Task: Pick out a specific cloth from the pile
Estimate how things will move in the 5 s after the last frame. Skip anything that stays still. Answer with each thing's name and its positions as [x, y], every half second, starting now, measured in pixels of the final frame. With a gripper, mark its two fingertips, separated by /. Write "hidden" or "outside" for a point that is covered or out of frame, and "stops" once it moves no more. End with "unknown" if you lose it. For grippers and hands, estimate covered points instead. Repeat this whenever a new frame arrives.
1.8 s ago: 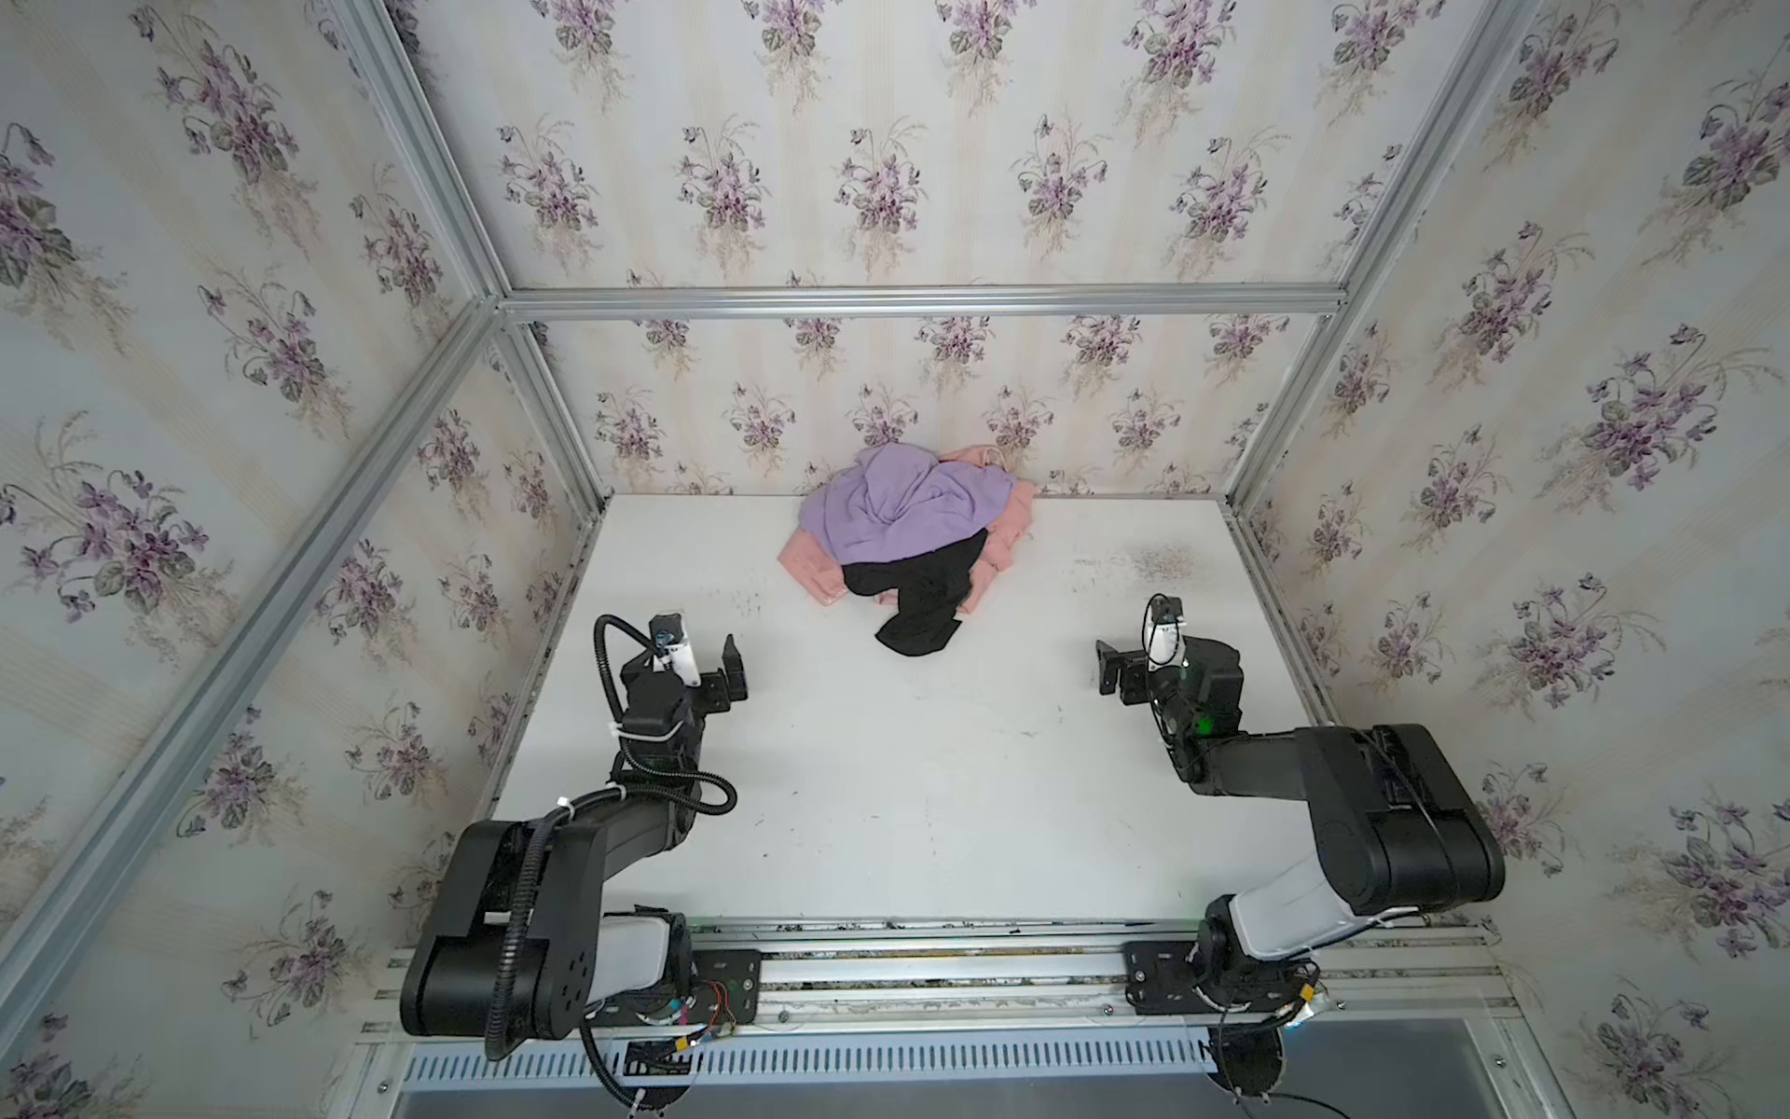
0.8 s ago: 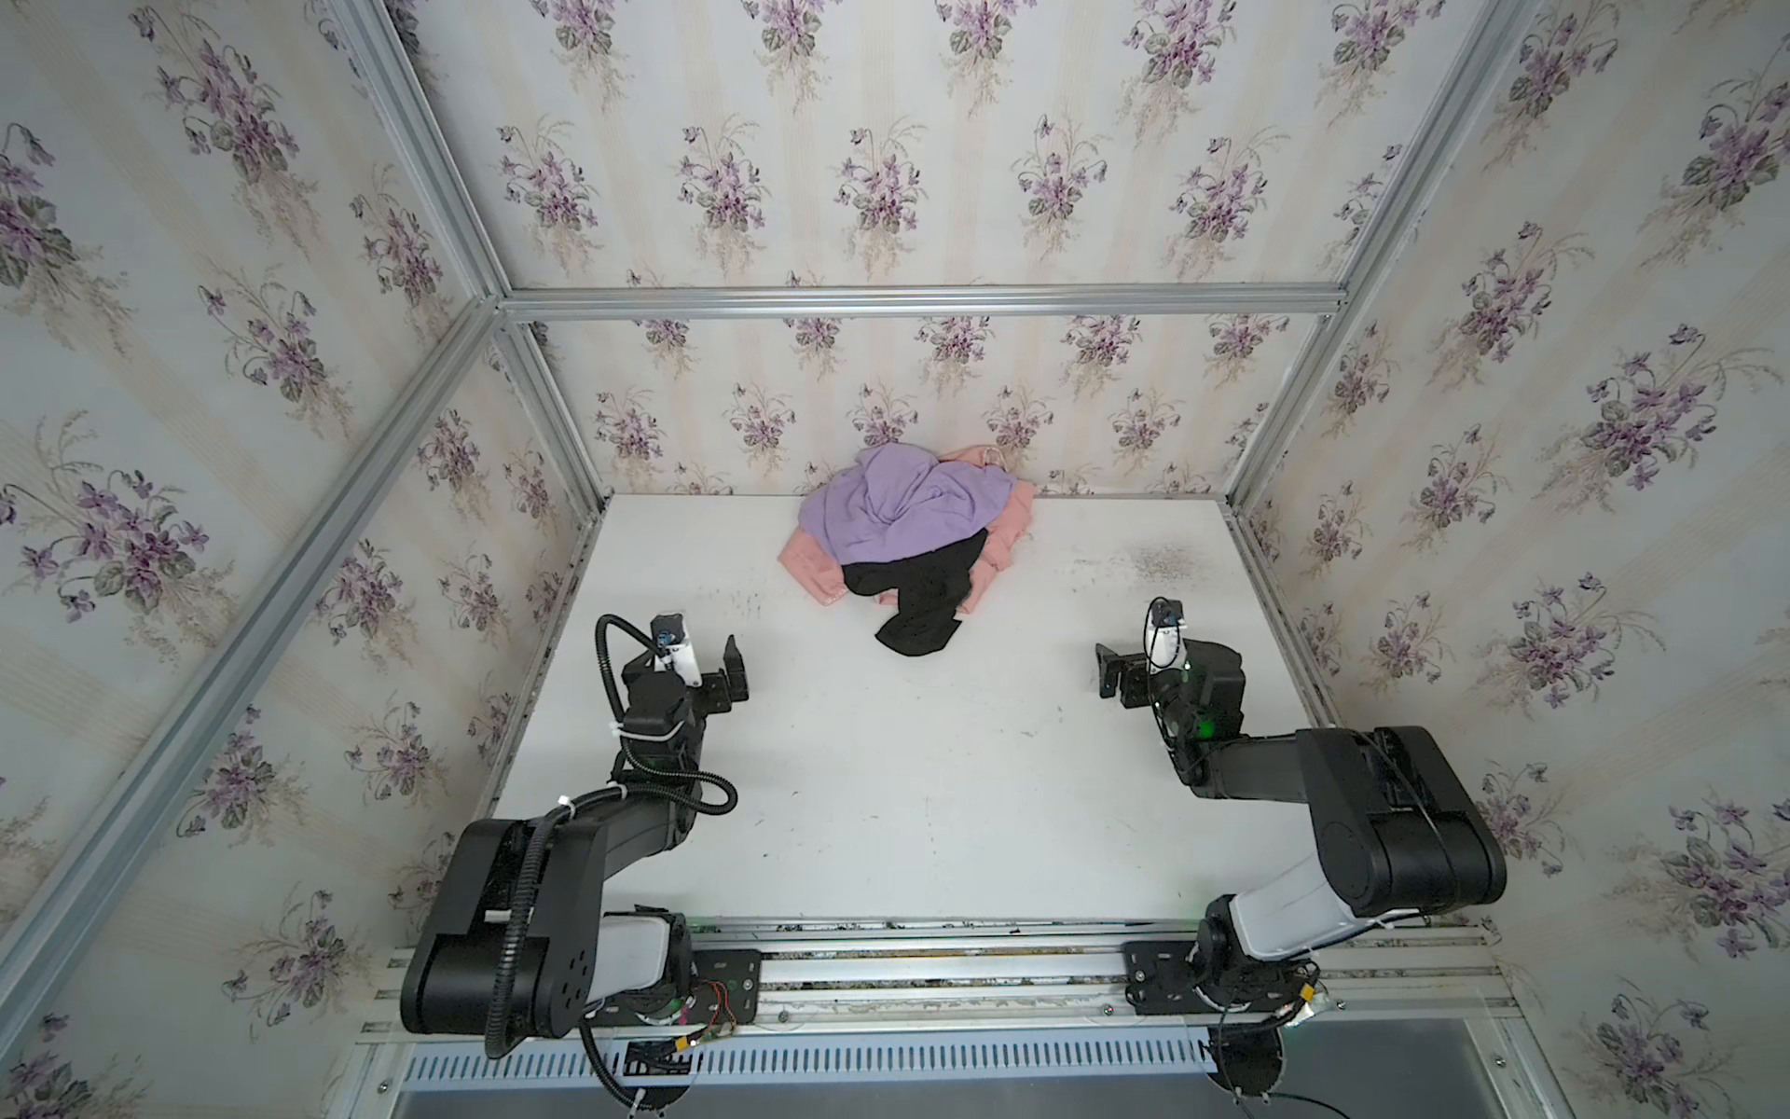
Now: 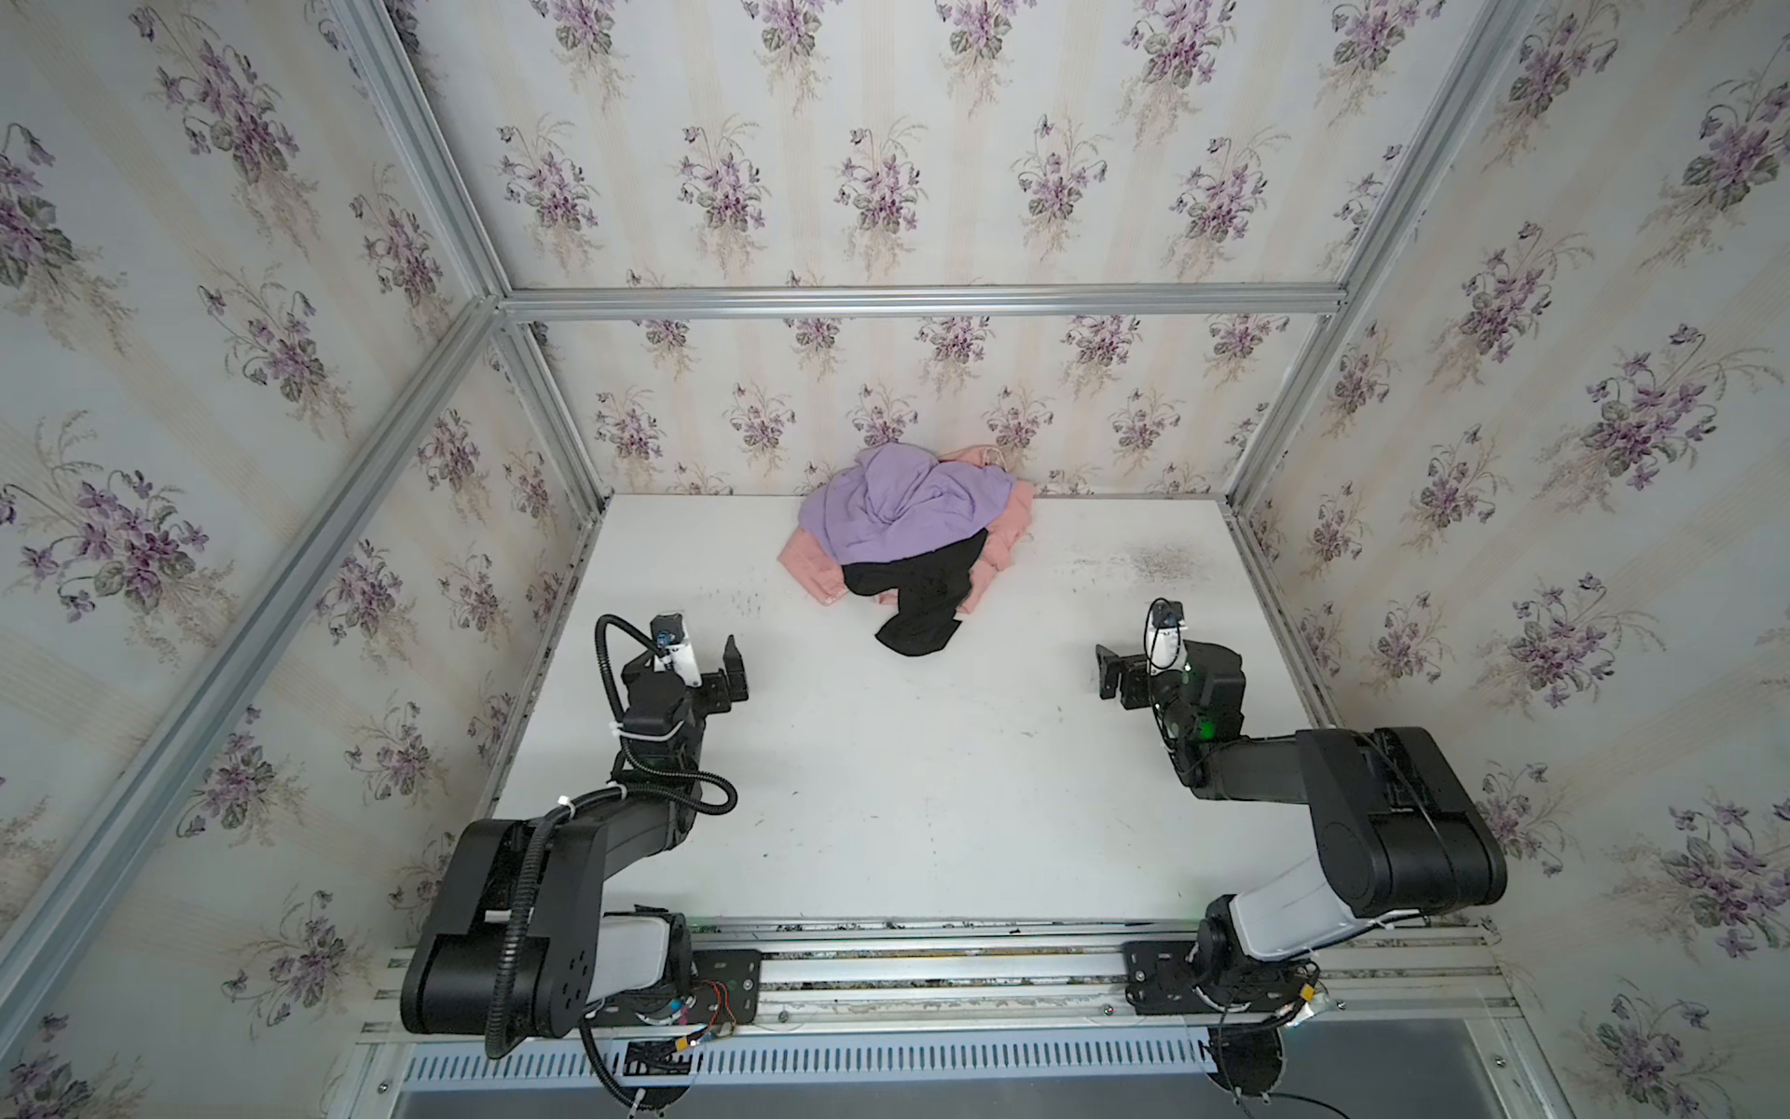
robot's left gripper: [659, 643]/[730, 638] [659, 643]/[730, 638] [659, 643]/[730, 638] [660, 643]/[731, 638] [641, 609]/[717, 601] [638, 618]/[705, 587] [712, 650]/[766, 617] [779, 653]/[829, 625] [800, 651]/[849, 622] stops
robot's right gripper: [1096, 650]/[1160, 641] [1096, 649]/[1160, 640] [1097, 650]/[1160, 641] [1097, 649]/[1160, 640] [1093, 608]/[1162, 597] [1067, 587]/[1111, 611] [968, 597]/[1009, 621] [960, 598]/[986, 619] [946, 575]/[968, 596] [951, 585]/[960, 604] [952, 582]/[953, 587]

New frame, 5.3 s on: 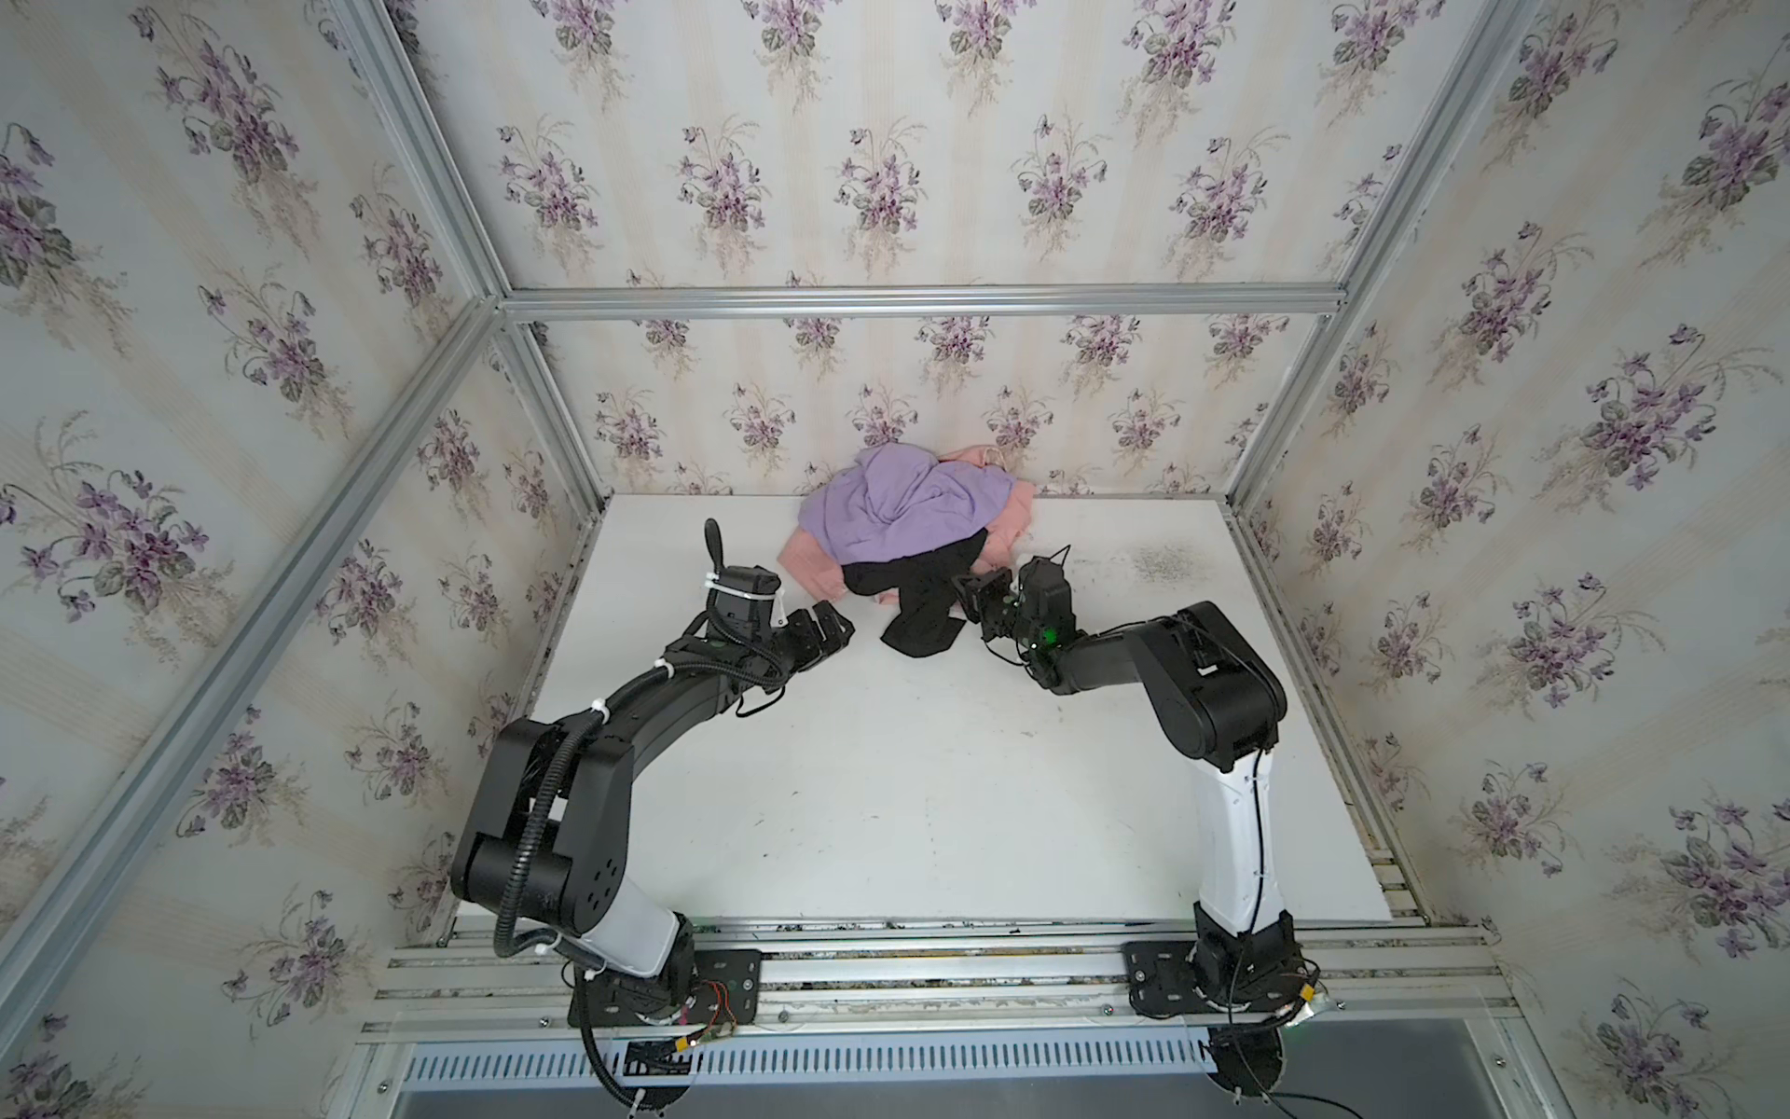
black cloth: [920, 582] [925, 575] [929, 562] [929, 547] [929, 528] [932, 510] [937, 497] [940, 492] stops
robot's right gripper: [951, 578]/[952, 581] [950, 553]/[950, 555] [947, 525]/[947, 527] [948, 502]/[948, 504] [952, 477]/[952, 479] [950, 449]/[951, 452] [955, 430]/[956, 433] [959, 420]/[960, 423] [959, 419]/[960, 422] [961, 413]/[963, 415] [966, 404]/[967, 406]

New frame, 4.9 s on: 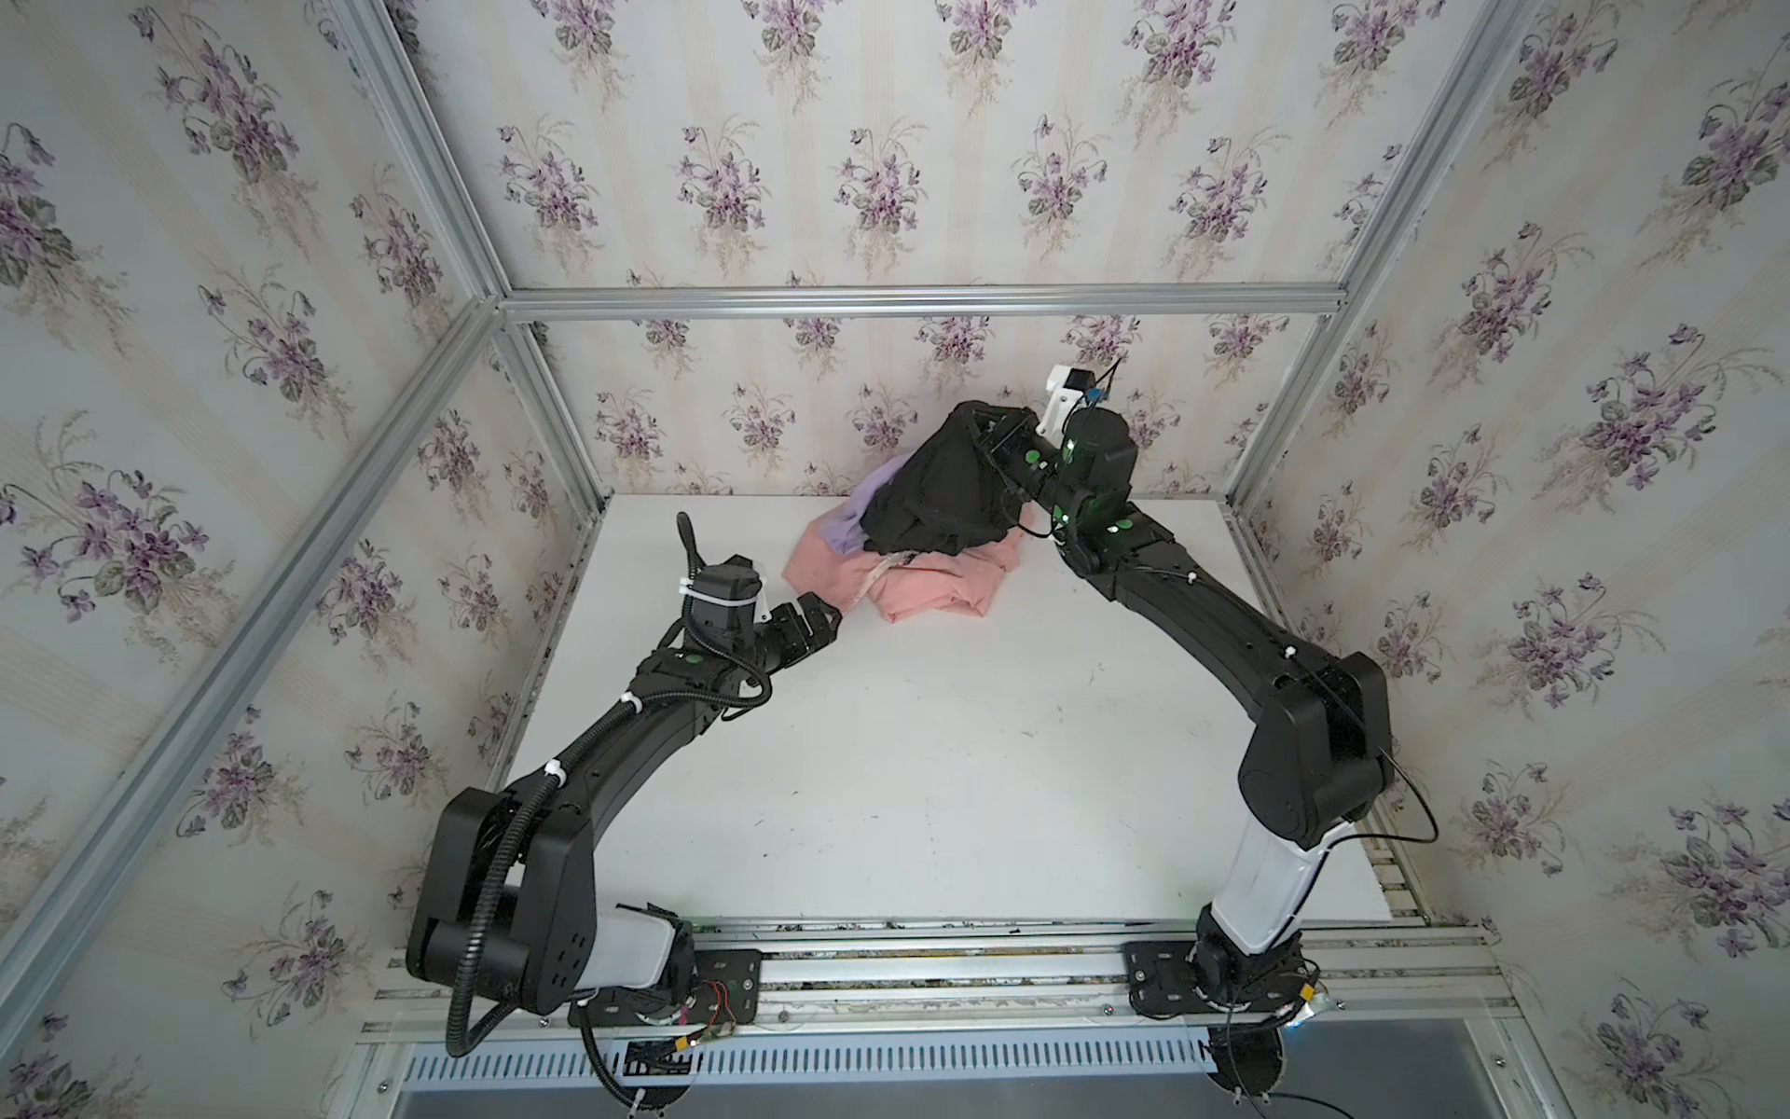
black cloth: [945, 484] [951, 490] [954, 488] [957, 488] [960, 489] [962, 485] [962, 476] [982, 467] [1007, 470] [1027, 510] [1044, 559]
purple cloth: [903, 506] [903, 509] [903, 513] [903, 516] [903, 518] [903, 522] [901, 526] [898, 532] [903, 545] stops
robot's left gripper: [789, 640]/[839, 612] [789, 640]/[839, 612] [788, 639]/[839, 611] [788, 640]/[838, 612] [791, 639]/[841, 612] [791, 630]/[841, 603] [790, 616]/[841, 592] [785, 609]/[837, 587] [777, 607]/[829, 585] [772, 597]/[825, 575] [762, 587]/[817, 567]
robot's right gripper: [965, 405]/[967, 407] [969, 398]/[971, 400] [974, 391]/[976, 393] [981, 384]/[982, 386] [982, 380]/[984, 382] [989, 371]/[990, 373] [999, 352]/[1000, 354] [1026, 330]/[1027, 332] [1059, 314]/[1061, 316] [1087, 296]/[1088, 297] [1112, 331]/[1113, 332]

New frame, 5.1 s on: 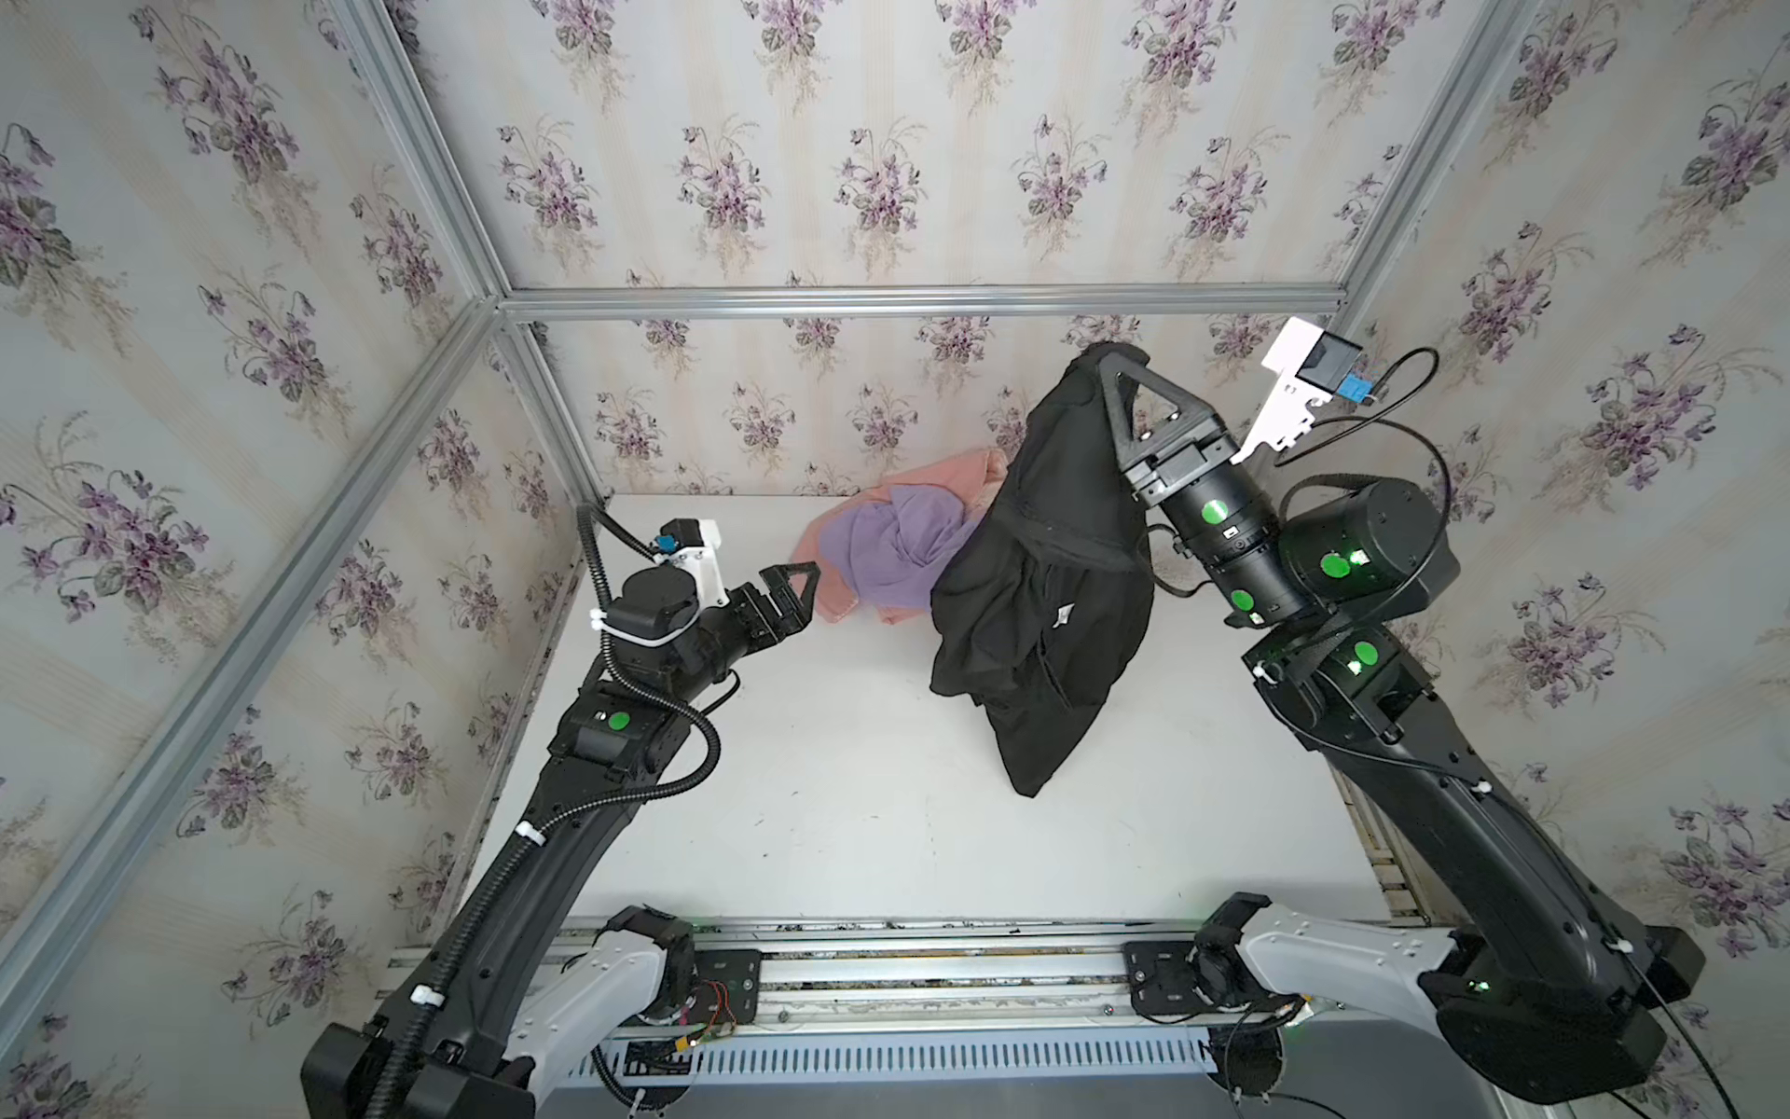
black cloth: [1049, 573] [984, 643] [965, 690] [956, 721] [952, 735] [950, 744] [949, 754] stops
robot's left gripper: [760, 587]/[814, 567] [749, 583]/[803, 567] [797, 594]/[848, 612] [857, 635]/[889, 693] [923, 670]/[949, 735] [946, 692]/[957, 719] [953, 700]/[956, 708] [953, 700]/[957, 706] [965, 711]/[967, 714] [953, 754]/[955, 756] [935, 741]/[938, 743]
robot's right gripper: [1102, 359]/[1103, 359] [1008, 491]/[1010, 492] [956, 581]/[958, 581] [946, 661]/[948, 659] [952, 694]/[953, 692] [950, 690]/[951, 688] [951, 696]/[958, 682] [993, 735]/[1031, 674] [1044, 718]/[1106, 685] [1034, 706]/[1098, 685] [1017, 704]/[1077, 687]

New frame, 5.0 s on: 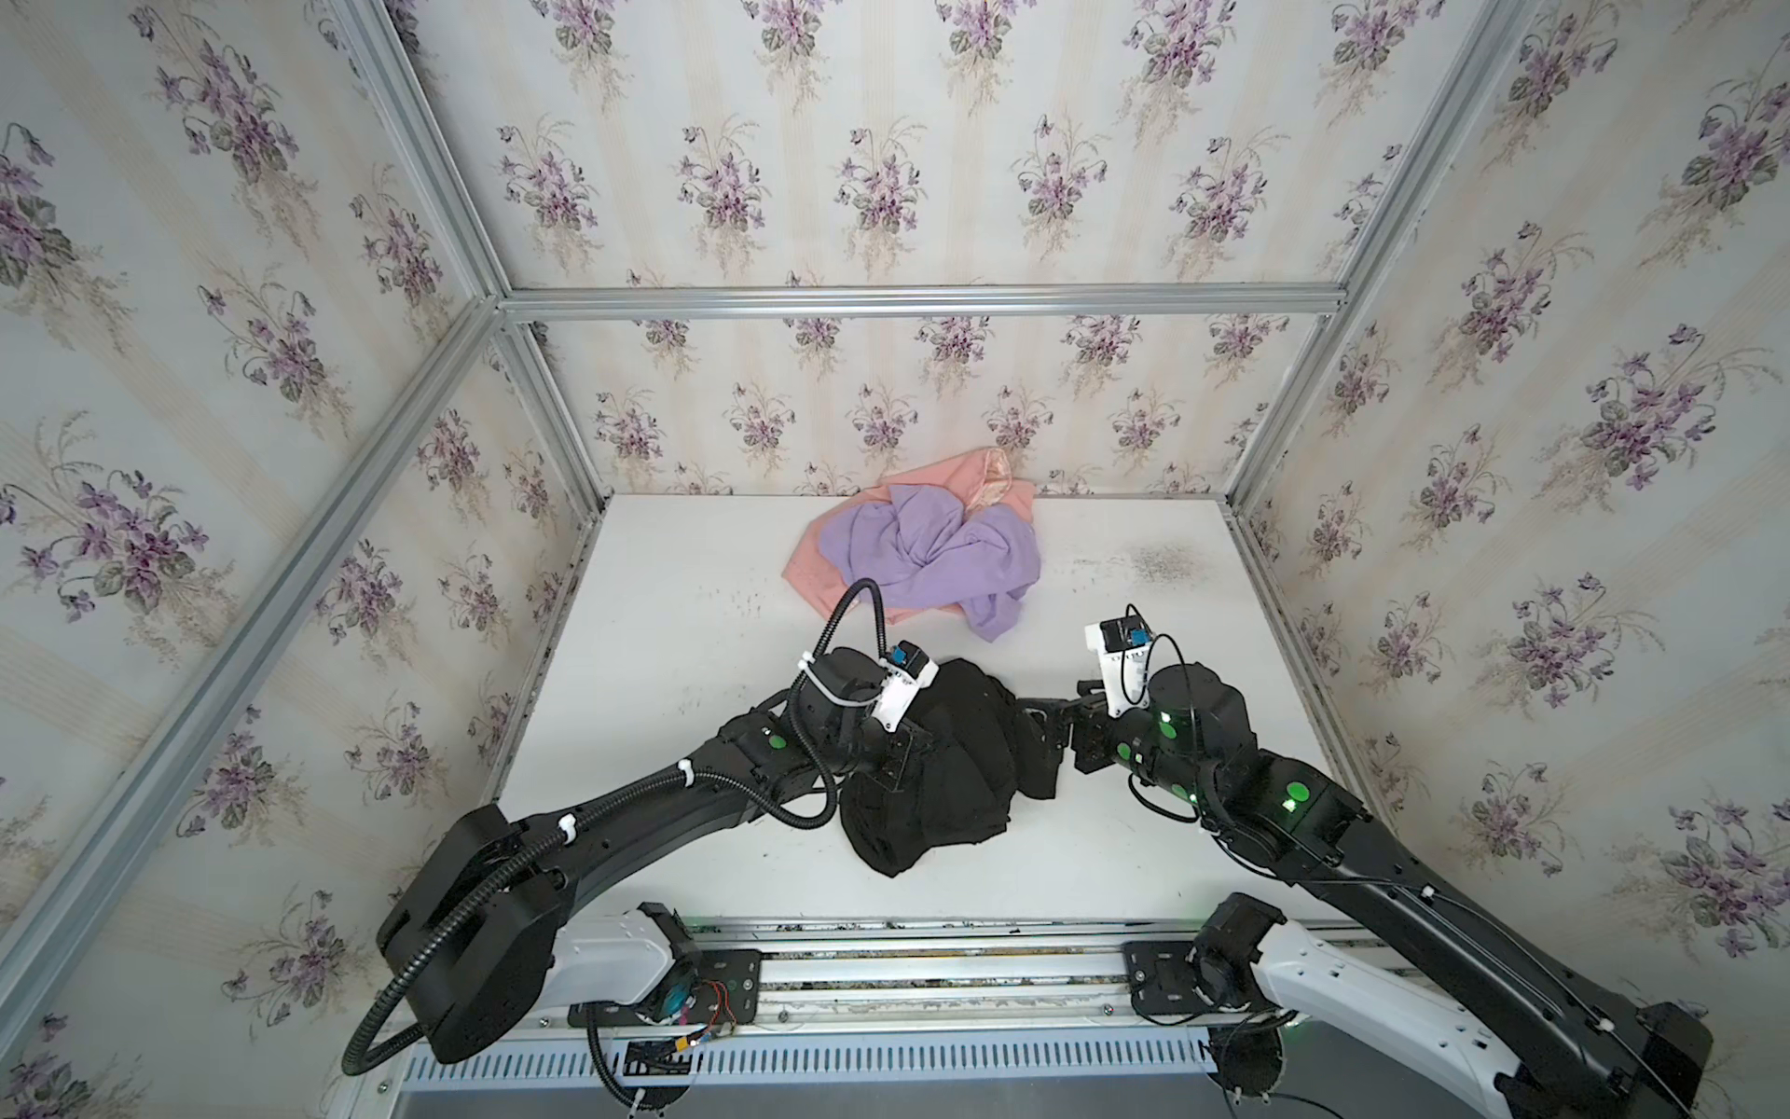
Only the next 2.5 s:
robot's left gripper: [935, 741]/[938, 743] [916, 717]/[920, 718] [900, 713]/[911, 718] [843, 677]/[910, 697] [727, 648]/[798, 652] [648, 662]/[715, 657]
robot's right gripper: [1017, 704]/[1077, 687] [1009, 705]/[1066, 689] [1016, 716]/[1075, 699] [1030, 705]/[1098, 678] [1081, 678]/[1147, 656] [1109, 640]/[1178, 636]

